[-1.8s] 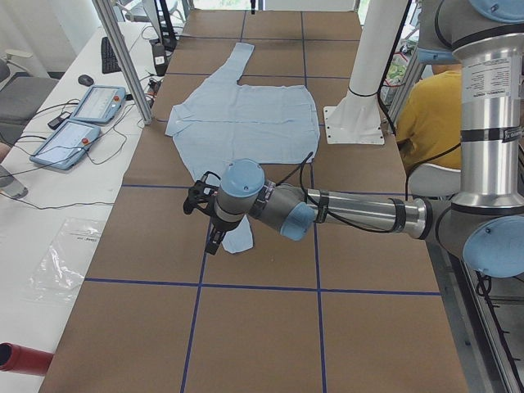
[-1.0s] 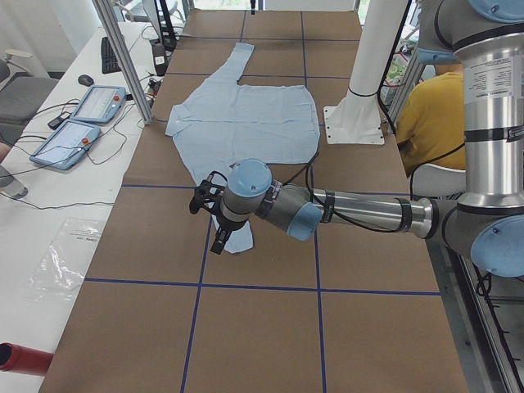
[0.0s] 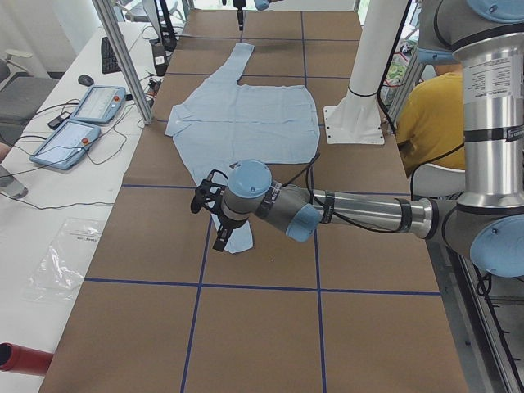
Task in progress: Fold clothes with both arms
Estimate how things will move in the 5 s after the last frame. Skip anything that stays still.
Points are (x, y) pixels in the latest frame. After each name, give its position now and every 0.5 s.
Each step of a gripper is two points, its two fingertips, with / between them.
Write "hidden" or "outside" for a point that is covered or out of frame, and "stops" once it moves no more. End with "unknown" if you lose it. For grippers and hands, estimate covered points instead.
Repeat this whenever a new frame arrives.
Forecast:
robot's right gripper: (242, 32)/(241, 26) (236, 39)/(237, 33) (236, 43)/(238, 38) (238, 46)/(240, 40) (240, 46)/(242, 41) (241, 46)/(241, 44) (240, 45)/(240, 45) (235, 45)/(235, 45) (233, 71)/(233, 71) (218, 101)/(218, 101) (208, 119)/(208, 119)

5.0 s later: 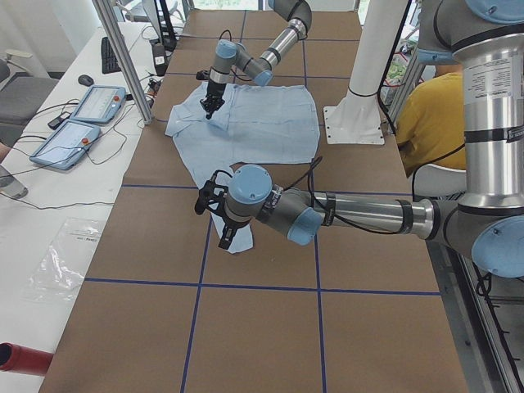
robot's left gripper: (225, 241)/(236, 214) (225, 240)/(235, 213) (233, 232)/(237, 206) (230, 241)/(234, 216) (228, 248)/(230, 225) (226, 251)/(227, 231) (226, 253)/(227, 233) (228, 252)/(229, 234) (229, 254)/(230, 238) (231, 255)/(231, 239) (231, 250)/(231, 244)
robot's right gripper: (208, 119)/(208, 119) (207, 124)/(208, 124) (211, 132)/(217, 131) (211, 133)/(225, 132) (210, 125)/(224, 126) stops

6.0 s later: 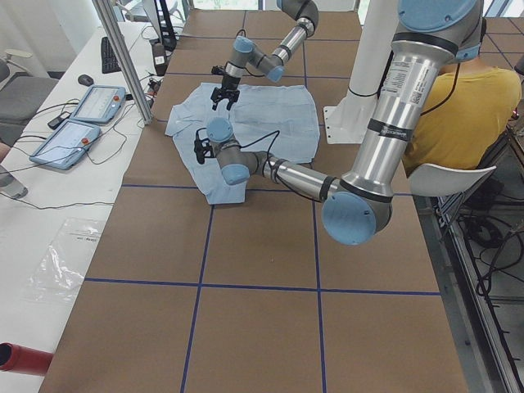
robot's left gripper: (228, 161)/(228, 161) (231, 109)/(231, 108) (223, 77)/(223, 76) (231, 76)/(231, 76) (237, 74)/(236, 73) (242, 75)/(237, 61) (248, 83)/(243, 67) (245, 95)/(241, 78) (240, 103)/(236, 87) (240, 108)/(236, 91) (240, 108)/(236, 91)
robot's right gripper: (214, 110)/(227, 110) (213, 89)/(225, 88) (218, 81)/(229, 80) (219, 68)/(229, 66) (222, 62)/(231, 60) (226, 64)/(235, 62) (244, 70)/(254, 68) (275, 79)/(285, 74) (291, 87)/(299, 79) (294, 89)/(301, 82) (297, 90)/(303, 84)

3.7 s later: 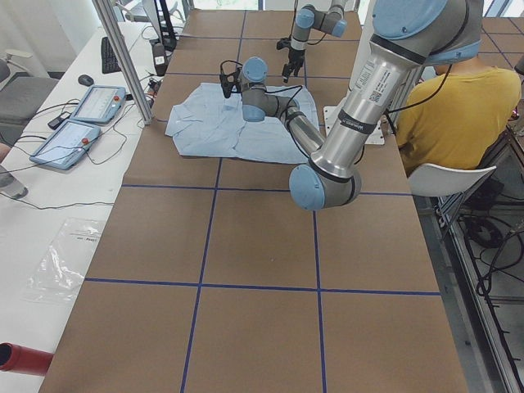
robot's left gripper: (242, 100)/(238, 83) (240, 106)/(236, 90) (240, 108)/(236, 91) (240, 108)/(236, 91) (240, 107)/(236, 91) (240, 107)/(236, 91) (240, 108)/(236, 91) (245, 125)/(240, 108) (271, 146)/(266, 133) (298, 162)/(292, 149) (308, 161)/(303, 150)
robot's right gripper: (285, 83)/(295, 77) (293, 88)/(300, 81) (295, 90)/(302, 83) (297, 90)/(303, 84) (299, 91)/(304, 85) (301, 90)/(304, 87) (302, 88)/(302, 88) stops

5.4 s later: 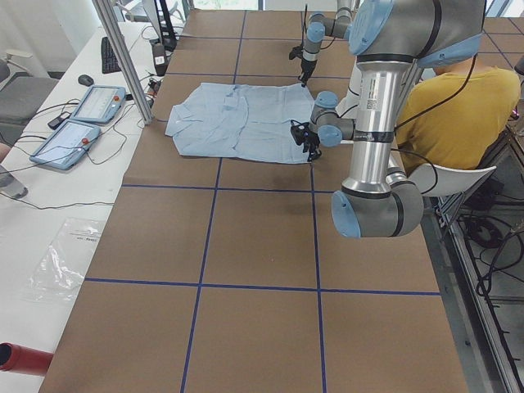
light blue long-sleeved shirt: (244, 122) (244, 122) (244, 122) (244, 122) (242, 120) (241, 119) (239, 118) (231, 118) (225, 119) (221, 119) (218, 119)
robot's left gripper: (309, 161)/(304, 152) (308, 159)/(306, 155) (310, 161)/(307, 155) (310, 159)/(310, 159) (313, 152)/(313, 151) (317, 134)/(317, 134) (298, 124)/(298, 124) (265, 119)/(265, 119) (247, 120)/(247, 120) (228, 127)/(228, 127) (211, 137)/(211, 137)
robot's right gripper: (303, 87)/(303, 87) (303, 87)/(303, 87) (303, 87)/(303, 87) (304, 87)/(304, 87) (304, 87)/(304, 87) (303, 77)/(303, 77) (289, 68)/(289, 68) (270, 64)/(270, 64) (254, 62)/(254, 62) (239, 62)/(239, 62) (224, 69)/(224, 69)

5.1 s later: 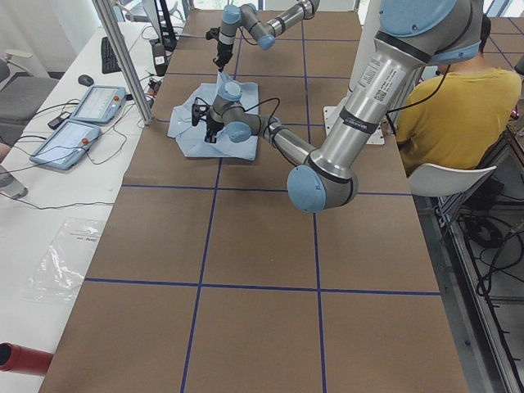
robot's left gripper: (207, 140)/(207, 140) (200, 150)/(200, 150) (194, 149)/(194, 149) (188, 150)/(188, 149) (184, 154)/(184, 153) (181, 161)/(181, 154) (181, 168)/(181, 160) (183, 174)/(184, 166) stops
robot's right gripper: (221, 72)/(221, 72) (215, 78)/(215, 78) (211, 79)/(211, 79) (208, 80)/(208, 80) (208, 81)/(208, 81) (202, 79)/(206, 78) (212, 77)/(223, 73) (233, 85)/(245, 81) (241, 87)/(252, 83) (244, 89)/(252, 86) (249, 87)/(249, 87)

